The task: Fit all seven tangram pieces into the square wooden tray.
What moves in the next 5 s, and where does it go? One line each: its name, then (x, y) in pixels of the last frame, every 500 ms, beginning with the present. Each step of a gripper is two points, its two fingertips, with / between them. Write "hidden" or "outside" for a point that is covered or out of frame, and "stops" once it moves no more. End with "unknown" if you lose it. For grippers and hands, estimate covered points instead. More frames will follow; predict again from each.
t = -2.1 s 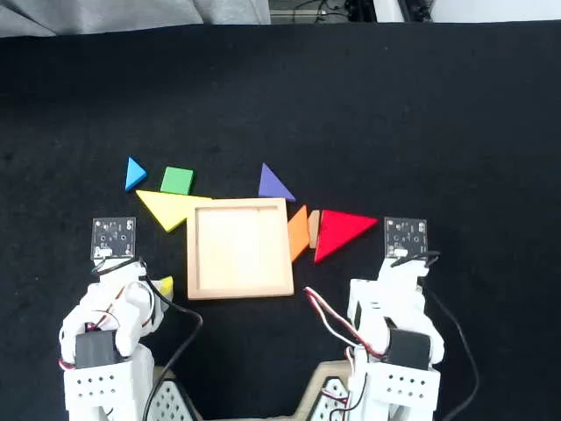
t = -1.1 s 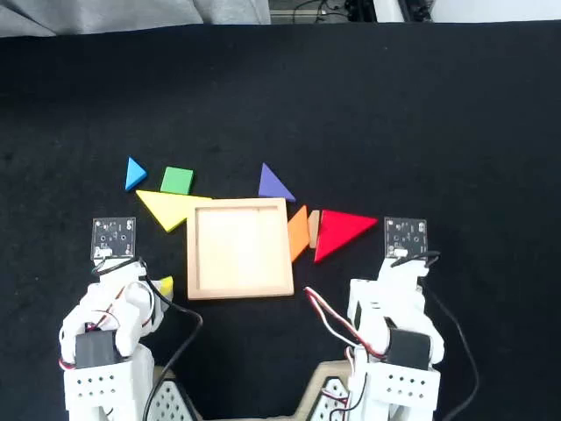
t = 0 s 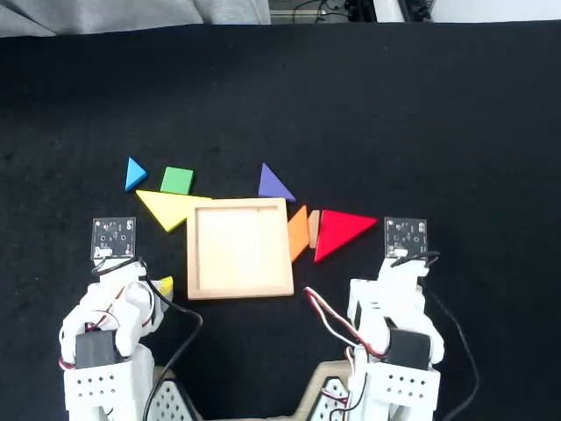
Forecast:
left gripper: (118, 279)/(171, 278) (118, 279)/(171, 278) (118, 279)/(171, 278) (118, 279)/(171, 278) (118, 279)/(171, 278) (128, 278)/(180, 280) (143, 266)/(195, 273) (130, 219)/(187, 223) (121, 221)/(179, 222) (113, 222)/(171, 220) (117, 220)/(173, 223)
right gripper: (379, 281)/(394, 281) (379, 281)/(394, 281) (379, 281)/(394, 281) (379, 281)/(394, 281) (379, 281)/(394, 281) (379, 281)/(394, 281) (377, 264)/(391, 264) (365, 198)/(377, 195) (343, 199)/(373, 192) (320, 200)/(368, 189) (319, 204)/(367, 192)

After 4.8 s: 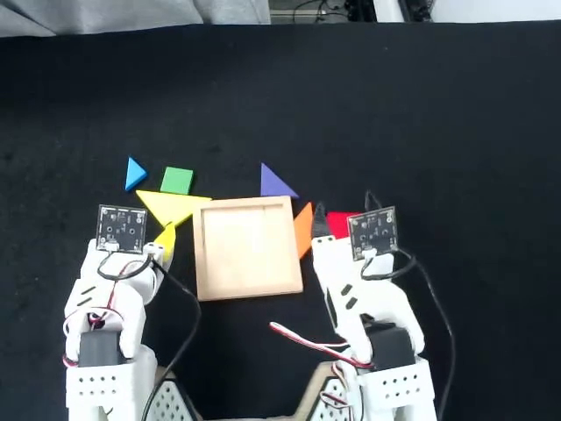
left gripper: (117, 220)/(173, 223) (117, 220)/(173, 223) (119, 223)/(172, 227) (119, 224)/(172, 228) (119, 224)/(155, 225) (96, 229)/(124, 224) (111, 231)/(141, 231) (113, 234)/(143, 233) (116, 234)/(146, 235) stops
right gripper: (320, 203)/(368, 191) (317, 206)/(364, 194) (315, 209)/(361, 196) (315, 210)/(331, 205) (315, 210)/(323, 207) (317, 201)/(326, 198) (327, 201)/(348, 193) (326, 204)/(347, 196) (325, 205)/(348, 196) (325, 206)/(348, 197) (328, 215)/(346, 209)

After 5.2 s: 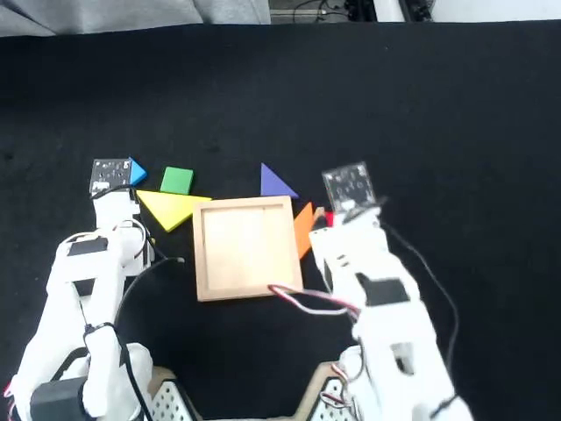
left gripper: (118, 234)/(147, 236) (118, 234)/(147, 236) (118, 234)/(147, 236) (118, 234)/(147, 236) (119, 235)/(149, 237) (121, 235)/(151, 238) (122, 236)/(154, 239) (103, 240)/(133, 237) (105, 239)/(136, 236) (111, 236)/(145, 235) (114, 235)/(150, 235)
right gripper: (330, 221)/(347, 216) (333, 229)/(351, 224) (333, 229)/(351, 224) (333, 229)/(351, 224) (336, 229)/(353, 224) (340, 228)/(358, 224) (344, 227)/(362, 224) (352, 217)/(369, 214) (345, 213)/(365, 210) (330, 221)/(353, 214) (331, 226)/(356, 217)

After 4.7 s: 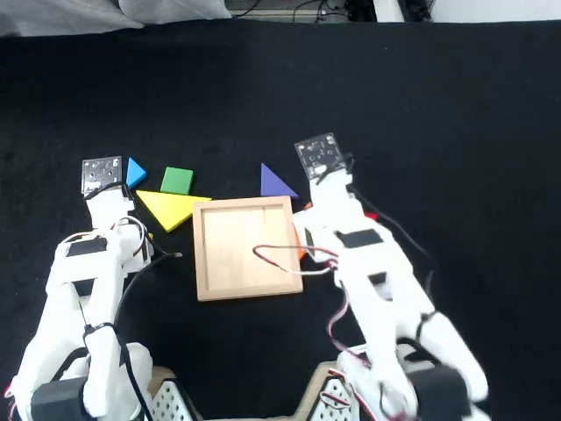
square wooden tray: (247, 248) (247, 248) (247, 248) (247, 248) (246, 248) (245, 248) (245, 248) (245, 248) (245, 248) (240, 250) (235, 252)
large red triangle: (343, 232) (347, 234) (349, 235) (350, 235) (346, 246) (340, 265) (339, 269) (339, 269) (339, 269) (334, 277) (328, 285)
right gripper: (323, 228)/(346, 219) (337, 225)/(362, 215) (348, 221)/(374, 211) (351, 214)/(378, 203) (357, 224)/(378, 207) (355, 258)/(372, 236) (341, 280)/(357, 256) (331, 281)/(345, 255) (335, 278)/(349, 251) (335, 283)/(348, 256) (336, 289)/(347, 262)

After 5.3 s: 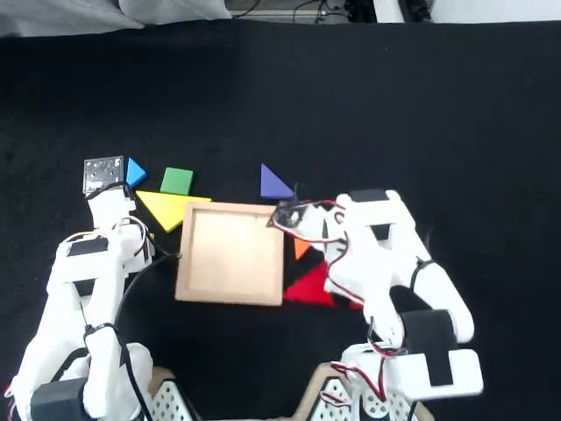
large red triangle: (325, 290) (322, 309) (322, 312) (322, 312) (322, 312) (322, 312) (322, 312) (322, 312) (322, 312) (322, 310) (322, 306)
right gripper: (336, 292)/(346, 265) (329, 307)/(338, 278) (325, 311)/(335, 283) (320, 313)/(333, 285) (316, 315)/(331, 288) (316, 318)/(330, 291) (317, 321)/(330, 293) (317, 323)/(330, 295) (314, 320)/(330, 294) (315, 319)/(329, 295) (315, 315)/(329, 290)

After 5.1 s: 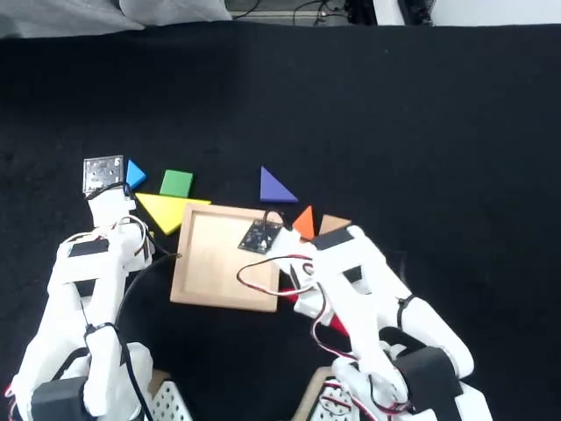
square wooden tray: (229, 258) (229, 258) (229, 258) (229, 258) (229, 258) (229, 258) (229, 258) (223, 260) (201, 268) stops
large red triangle: (322, 305) (317, 292) (271, 275) (240, 269) (241, 280) (245, 282) (246, 282) (242, 283) (224, 290) (209, 298) (197, 303)
left gripper: (115, 234)/(152, 234) (115, 234)/(152, 234) (107, 237)/(144, 233) (92, 245)/(129, 232) (91, 245)/(127, 232) (91, 244)/(127, 232) (96, 242)/(133, 231) stops
right gripper: (315, 314)/(329, 289) (310, 301)/(324, 276) (267, 286)/(276, 260) (238, 280)/(245, 254) (237, 289)/(243, 264) (244, 279)/(253, 249) (273, 266)/(291, 238) (265, 276)/(281, 249) (243, 285)/(257, 257) (234, 288)/(249, 260) (227, 291)/(243, 262)

